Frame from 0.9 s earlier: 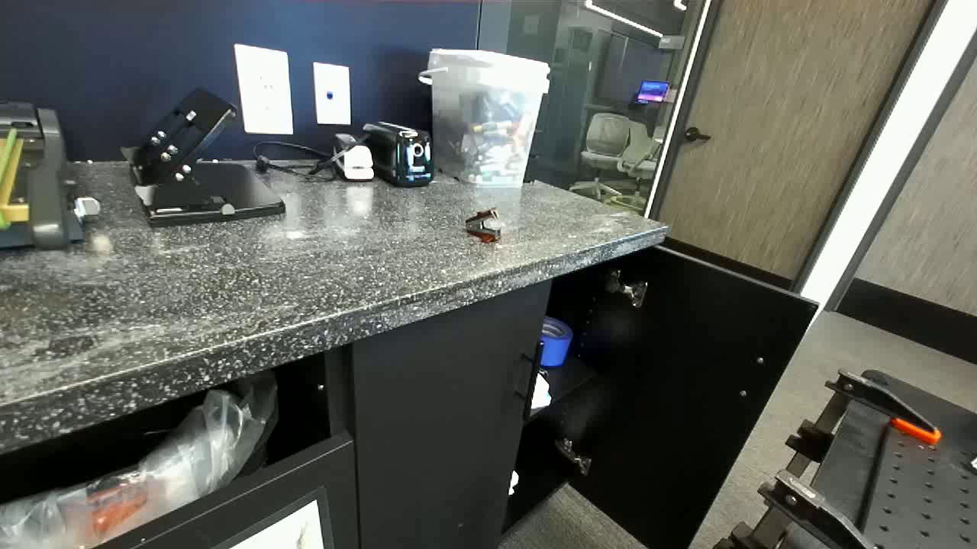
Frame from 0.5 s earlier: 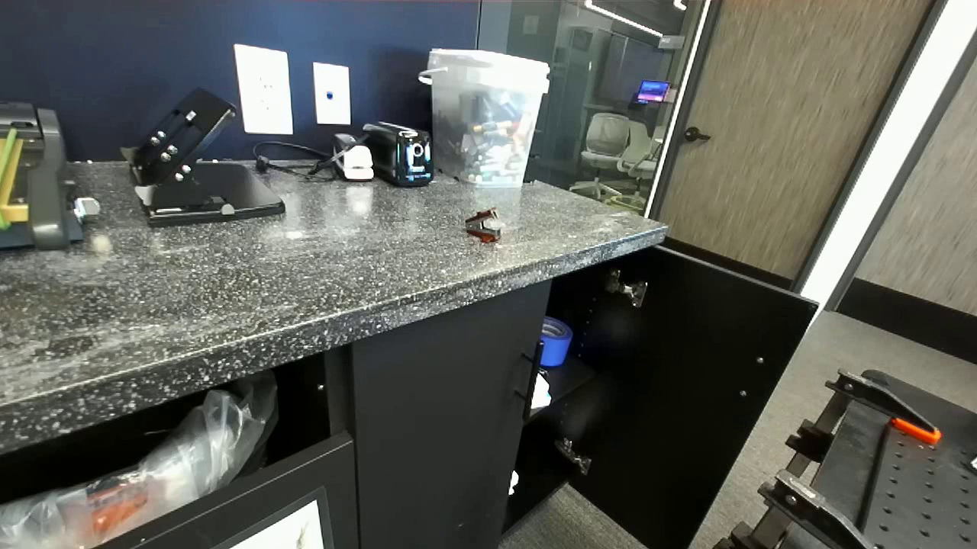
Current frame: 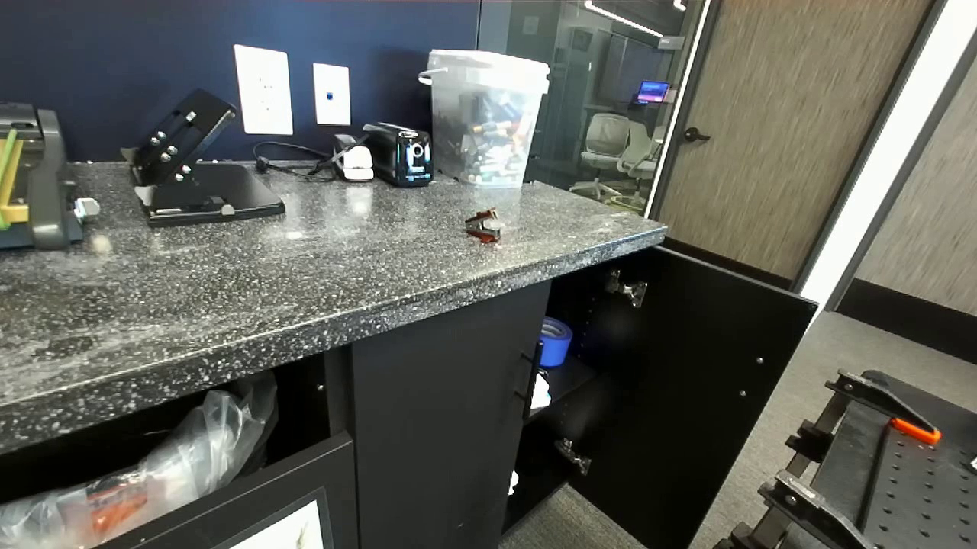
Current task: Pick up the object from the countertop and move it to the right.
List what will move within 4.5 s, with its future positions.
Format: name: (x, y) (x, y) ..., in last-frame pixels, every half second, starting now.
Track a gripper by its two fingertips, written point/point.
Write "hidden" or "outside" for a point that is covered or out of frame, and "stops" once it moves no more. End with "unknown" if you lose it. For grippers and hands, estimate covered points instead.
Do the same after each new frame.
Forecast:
red staple remover: (484, 226) (484, 226) (484, 226) (484, 226) (484, 226) (483, 226) (487, 223) (520, 188) (543, 192) (565, 198)
black two-finger gripper: outside (727, 53)/(782, 67) (562, 104)/(623, 116) (490, 179)/(550, 186) (464, 219)/(520, 223) (464, 224)/(500, 227) (478, 212)/(501, 215) (512, 179)/(528, 182) (530, 175)/(559, 185) (548, 172)/(591, 190)

